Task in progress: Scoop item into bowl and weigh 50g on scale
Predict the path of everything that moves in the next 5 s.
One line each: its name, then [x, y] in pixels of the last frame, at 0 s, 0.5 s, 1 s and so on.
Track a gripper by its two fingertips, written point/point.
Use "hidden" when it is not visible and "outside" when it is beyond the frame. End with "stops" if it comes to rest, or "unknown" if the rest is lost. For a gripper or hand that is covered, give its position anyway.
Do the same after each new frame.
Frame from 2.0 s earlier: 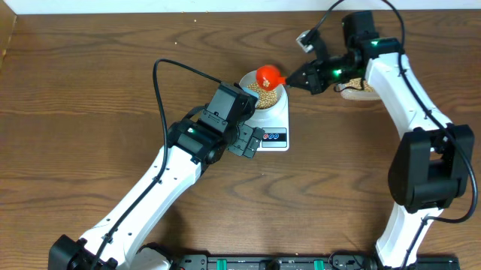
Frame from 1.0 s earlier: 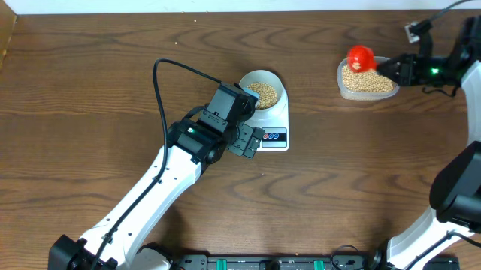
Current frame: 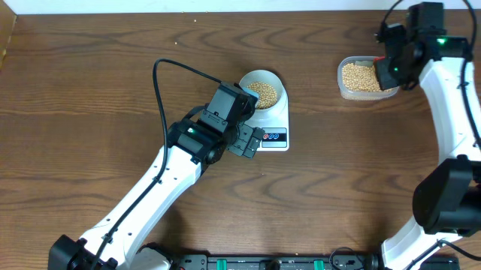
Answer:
red measuring scoop: [384, 67] [377, 61] [354, 55] [314, 52] [291, 56] [288, 56] [287, 57] [285, 58] [283, 61] [277, 70] [272, 77]
robot's right gripper: [386, 75]/[386, 75] [388, 72]/[388, 72] [356, 56]/[356, 56] [314, 58]/[314, 58] [299, 61]/[299, 61] [296, 62]/[296, 62] [296, 62]/[296, 62] [293, 63]/[293, 63] [292, 64]/[292, 64] [284, 72]/[284, 72] [280, 82]/[280, 82]

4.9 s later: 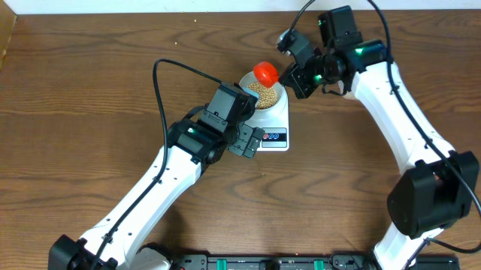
red measuring scoop: [272, 76] [271, 82] [268, 85] [270, 87] [271, 88] [269, 88] [267, 90] [264, 93] [262, 94] [269, 88] [268, 86]
robot's right gripper: [280, 80]/[280, 80] [280, 84]/[280, 84] [275, 91]/[275, 91] [276, 91]/[276, 91] [277, 91]/[277, 91] [275, 91]/[275, 91] [275, 92]/[275, 92] [268, 96]/[268, 96] [267, 98]/[267, 98] [277, 90]/[277, 90] [276, 88]/[276, 88]

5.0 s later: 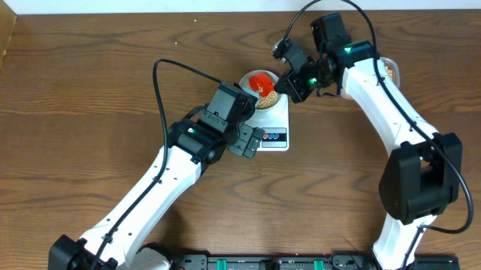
red measuring scoop: [268, 86] [268, 84] [292, 66] [358, 61] [385, 70] hidden [373, 73] [370, 86] stops
robot's right gripper: [276, 88]/[276, 88] [276, 86]/[276, 86] [307, 70]/[307, 70] [378, 67]/[378, 67] [383, 75]/[383, 75] [380, 74]/[380, 74] [371, 70]/[376, 71] [349, 77]/[379, 90] [360, 79]/[389, 95] [373, 89]/[410, 96] [387, 141]/[437, 141]

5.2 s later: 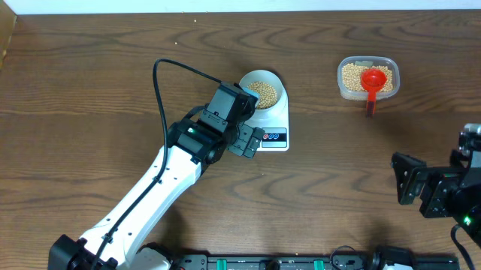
robot's left gripper: [222, 119]/[255, 136] [222, 119]/[255, 136] [222, 119]/[255, 136] [222, 119]/[255, 136] [222, 119]/[255, 136] [222, 119]/[255, 136] [192, 101]/[230, 111] [137, 109]/[179, 109] [126, 144]/[166, 140] [127, 156]/[167, 152] [126, 156]/[166, 152]
robot's right gripper: [395, 154]/[449, 153] [395, 138]/[450, 137] [374, 145]/[421, 144] [368, 150]/[411, 150] stops

